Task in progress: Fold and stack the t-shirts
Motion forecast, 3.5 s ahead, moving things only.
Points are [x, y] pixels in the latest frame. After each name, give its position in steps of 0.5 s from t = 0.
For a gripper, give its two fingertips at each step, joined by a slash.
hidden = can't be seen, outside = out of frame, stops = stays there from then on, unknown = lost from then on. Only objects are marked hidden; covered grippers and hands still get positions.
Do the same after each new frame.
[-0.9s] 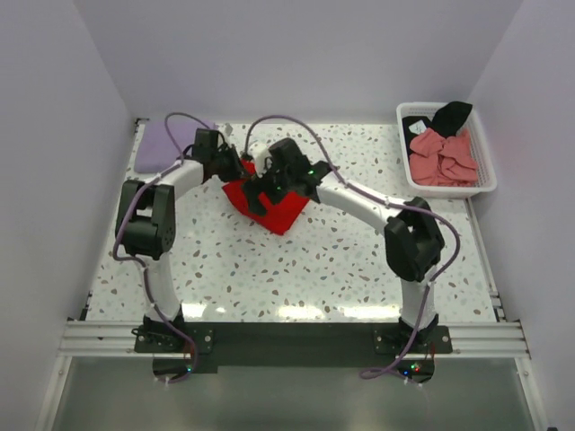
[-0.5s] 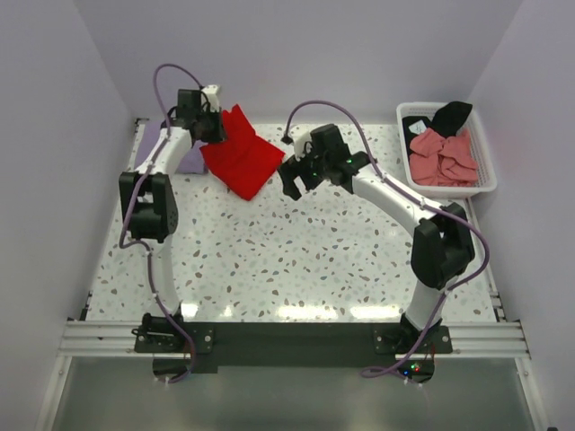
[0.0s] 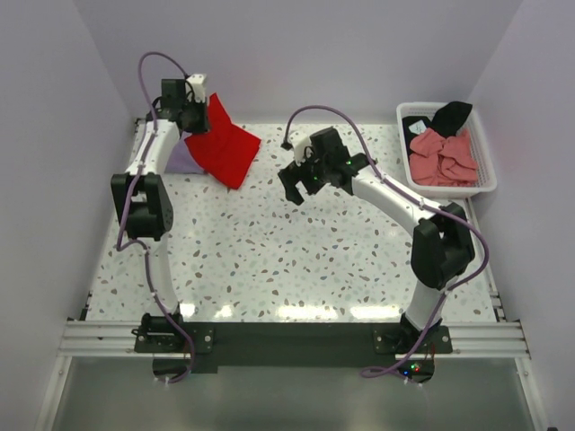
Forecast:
red folded t-shirt: [222, 144] [212, 131] [206, 128] [198, 124] [183, 122] [174, 138] [172, 141] [171, 144]
robot's left gripper: [209, 127]/[209, 127] [204, 114]/[204, 114] [195, 109]/[195, 109] [193, 108]/[193, 108] [171, 104]/[172, 104] [156, 127]/[156, 127] [126, 120]/[152, 123] [124, 112]/[153, 118]
robot's right gripper: [287, 197]/[307, 178] [289, 199]/[308, 180] [289, 199]/[308, 179] [290, 201]/[309, 181] [290, 201]/[309, 181] [291, 205]/[309, 186] [292, 207]/[310, 188] [308, 195]/[329, 177]

